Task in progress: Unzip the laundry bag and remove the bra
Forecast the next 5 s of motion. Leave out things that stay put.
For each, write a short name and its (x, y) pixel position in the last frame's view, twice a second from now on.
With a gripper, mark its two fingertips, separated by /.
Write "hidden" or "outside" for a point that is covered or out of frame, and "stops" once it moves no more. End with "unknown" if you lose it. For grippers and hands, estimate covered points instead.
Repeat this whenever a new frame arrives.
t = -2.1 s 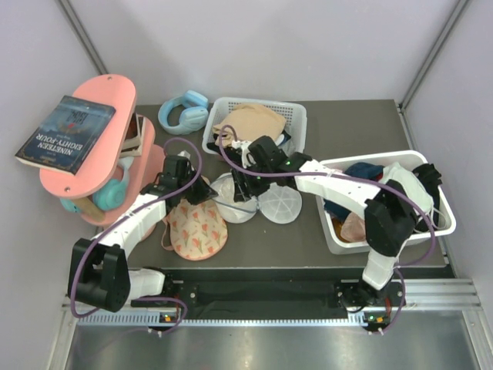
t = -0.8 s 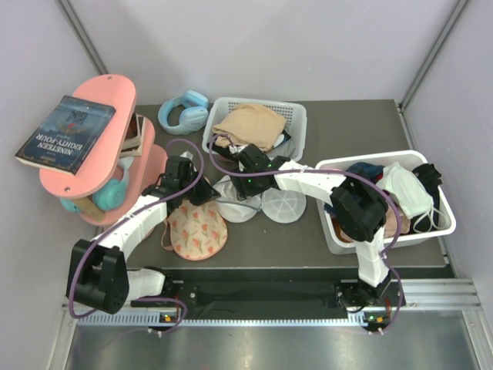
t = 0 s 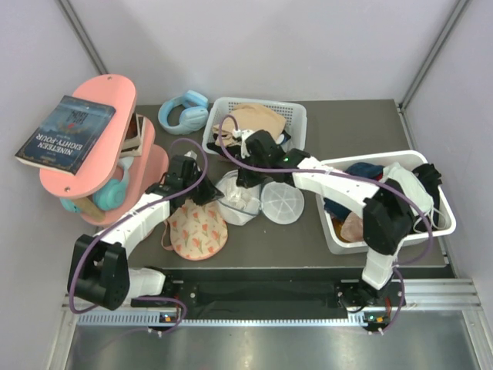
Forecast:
white bra: (239, 196) (240, 192) (241, 188) (242, 184) (243, 181) (243, 177) (282, 156) (333, 131) (392, 143) (398, 161) (397, 165)
robot's right gripper: (238, 184)/(238, 184) (239, 169)/(239, 169) (252, 157)/(252, 157) (255, 148)/(256, 148) (257, 136)/(257, 136) (259, 126)/(259, 126) (270, 111)/(271, 111) (338, 78)/(339, 78) (419, 82)/(420, 83) (415, 147)/(415, 147) (411, 162)/(411, 162)

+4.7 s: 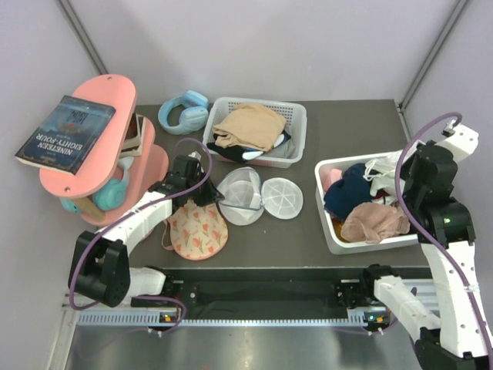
white mesh laundry bag: (259, 197) (259, 197) (259, 197) (259, 197) (258, 197) (255, 198) (252, 198) stops
robot's left gripper: (223, 198)/(223, 198) (223, 197)/(223, 197) (223, 196)/(223, 196) (223, 196)/(223, 196) (221, 195)/(221, 195) (218, 194)/(218, 194) (208, 196)/(208, 196) stops
robot's right gripper: (416, 157)/(417, 158) (412, 163)/(412, 164) (409, 162)/(412, 164) (405, 126)/(432, 147) (376, 117)/(401, 130) (276, 154)/(298, 149) (269, 184)/(289, 179) (286, 190)/(300, 187) (289, 191)/(298, 189) (291, 194)/(293, 194) (293, 192)/(293, 192)

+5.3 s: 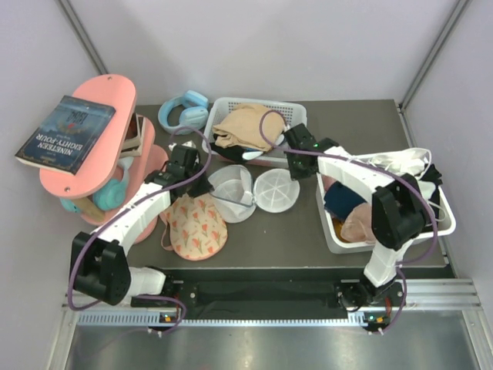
white mesh laundry bag: (253, 192) (263, 184) (270, 181) (278, 179) (279, 183) (274, 192) (273, 195) (271, 194) (270, 195) (273, 192) (273, 190)
robot's left gripper: (212, 189)/(212, 189) (225, 188)/(225, 188) (239, 184)/(239, 184) (248, 189)/(248, 189) (253, 197)/(253, 197) (255, 200)/(255, 200) (246, 206)/(259, 202) (228, 204)/(249, 197) (211, 205)/(234, 196) (205, 198)/(228, 187) (195, 191)/(218, 178)
robot's right gripper: (297, 177)/(297, 177) (310, 148)/(310, 148) (317, 143)/(317, 143) (327, 131)/(327, 131) (307, 139)/(307, 139) (269, 164)/(269, 164) (253, 184)/(253, 184) (250, 188)/(250, 187) (252, 203)/(253, 202) (239, 193)/(261, 185) (274, 153)/(299, 150)

